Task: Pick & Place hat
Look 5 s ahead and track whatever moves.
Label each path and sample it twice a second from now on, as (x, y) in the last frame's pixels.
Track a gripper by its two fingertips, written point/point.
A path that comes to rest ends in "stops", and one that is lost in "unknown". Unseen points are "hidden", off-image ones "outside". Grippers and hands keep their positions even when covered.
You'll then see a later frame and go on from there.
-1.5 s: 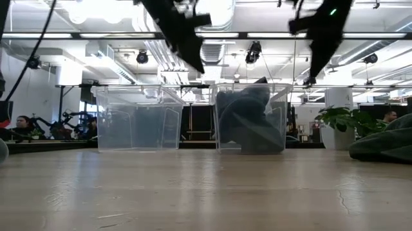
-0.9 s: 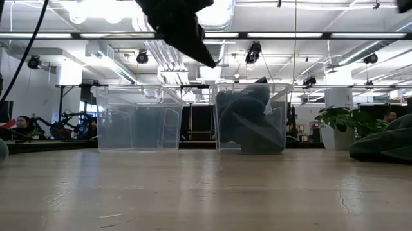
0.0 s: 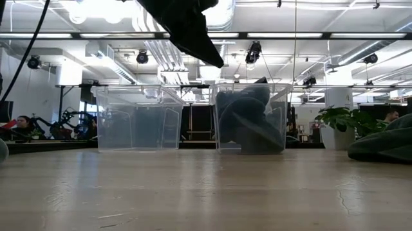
dark green baseball cap: (391, 140) (381, 123) (371, 106) (328, 48) (283, 24) (268, 56) (263, 92) (260, 103) (251, 106) (220, 76) (189, 46)
robot's left gripper: (221, 65)/(221, 63) (221, 65)/(222, 62) (225, 54)/(228, 50) (222, 7)/(224, 1) (211, 36)/(214, 31) (251, 33)/(256, 27) (280, 90)/(285, 90) (258, 95)/(260, 96) (231, 44)/(232, 41) (176, 48)/(174, 44) (160, 39)/(159, 37)
robot's right gripper: outside outside outside (372, 2)/(372, 3) (363, 0)/(363, 1) (339, 31)/(339, 32) (323, 63)/(323, 64) (314, 81)/(314, 81) (312, 70)/(312, 70) (299, 47)/(299, 48) (282, 37)/(283, 38)

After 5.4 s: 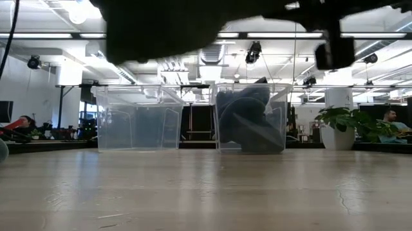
dark green baseball cap: (164, 22) (124, 9) (136, 23) (153, 38) (155, 42) (155, 43) (156, 45) (164, 39) (150, 35) (148, 64) (145, 85)
robot's left gripper: (144, 42)/(144, 38) (122, 37)/(124, 30) (109, 46)/(111, 40) (111, 37)/(113, 31) (114, 39)/(115, 32) (112, 42)/(114, 36) (113, 42)/(114, 36) (118, 35)/(121, 28) (119, 0)/outside outside outside
robot's right gripper: (263, 16)/(263, 16) outside/(223, 0) (211, 12)/(211, 12) (212, 15)/(212, 15) (212, 16)/(212, 17) (213, 18)/(213, 19) (211, 15)/(212, 16) (203, 8)/(203, 8) (173, 9)/(173, 9) (173, 40)/(173, 40) (161, 56)/(161, 56)

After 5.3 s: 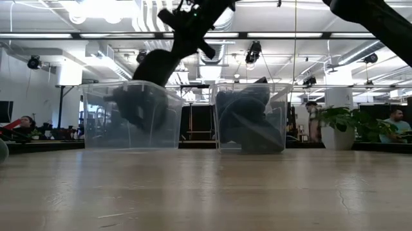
dark green baseball cap: (143, 95) (126, 98) (170, 116) (192, 108) (175, 119) (176, 122) (178, 124) stops
clear plastic bin: (132, 116) (119, 108) (174, 101) (191, 96) (174, 91) (178, 92) (182, 94) stops
clear plastic bin: (251, 118) (251, 118) (251, 118) (252, 118) (259, 118) stops
robot's left gripper: outside outside (73, 57)/(75, 49) (119, 88)/(122, 81) (128, 84)/(132, 78) (106, 79)/(107, 71) outside outside (11, 127)/(3, 119) outside outside
robot's right gripper: (171, 63)/(171, 63) (168, 64)/(169, 64) (187, 77)/(188, 77) (188, 68)/(188, 68) (165, 69)/(165, 71) (196, 57)/(196, 59) (216, 23)/(214, 29) (249, 12)/(243, 26) outside/(267, 3) outside outside

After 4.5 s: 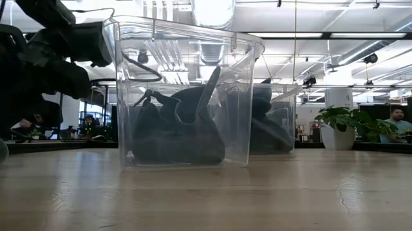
dark green baseball cap: (178, 127) (178, 127) (177, 127) (177, 127) (180, 128) (180, 128) (183, 128) (192, 128) (198, 128) stops
clear plastic bin: (184, 95) (184, 95) (185, 93) (187, 92) (191, 90) (192, 90) (195, 89) (198, 88) stops

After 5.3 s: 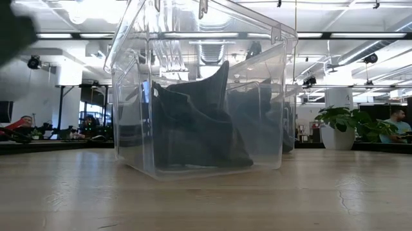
dark green baseball cap: (198, 128) (207, 127) (216, 126) (222, 125) stops
gray baseball cap: (10, 67) (95, 52) (180, 36) (235, 22) (246, 10) (258, 20) (266, 34) (256, 36) (238, 30) (208, 9) (198, 21)
clear plastic bin: (200, 87) (212, 90) (223, 93) (230, 95) stops
robot's right gripper: outside outside outside (328, 14)/(332, 17) (311, 52)/(312, 53) (267, 43)/(267, 45) (240, 37)/(241, 38) (227, 10)/(228, 12) outside outside outside

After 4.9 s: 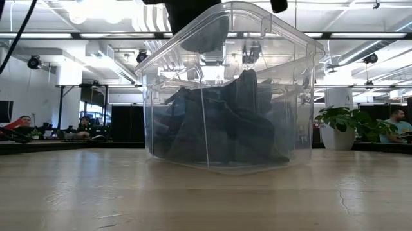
dark green baseball cap: (222, 125) (222, 125) (222, 125) (222, 125) (222, 125) (222, 125) (223, 127) (225, 130) (206, 128) (185, 127) (175, 130)
gray baseball cap: (197, 17) (202, 37) (206, 39) (200, 24) (218, 27) (239, 31) (233, 66) (237, 73) (213, 78) (192, 85) (188, 98)
clear plastic bin: (230, 95) (230, 95) (230, 95) (230, 95) (230, 95) (230, 95) (231, 93) (230, 87) (210, 87) (190, 96) (183, 108)
robot's left gripper: outside (180, 9)/(180, 9) (185, 11)/(185, 11) (191, 15)/(191, 20) (166, 11)/(165, 12) outside (183, 25)/(181, 18) (207, 53)/(206, 47) (181, 100)/(181, 98) (152, 110)/(150, 111) (147, 65)/(146, 66)
robot's right gripper: outside outside/(217, 16) (207, 14)/(211, 23) (218, 28)/(218, 28) (261, 18)/(261, 18) (268, 13)/(267, 14) (263, 39)/(263, 39) (260, 36)/(260, 36) (219, 35)/(218, 47) (223, 17)/(224, 31) (240, 11)/(238, 23)

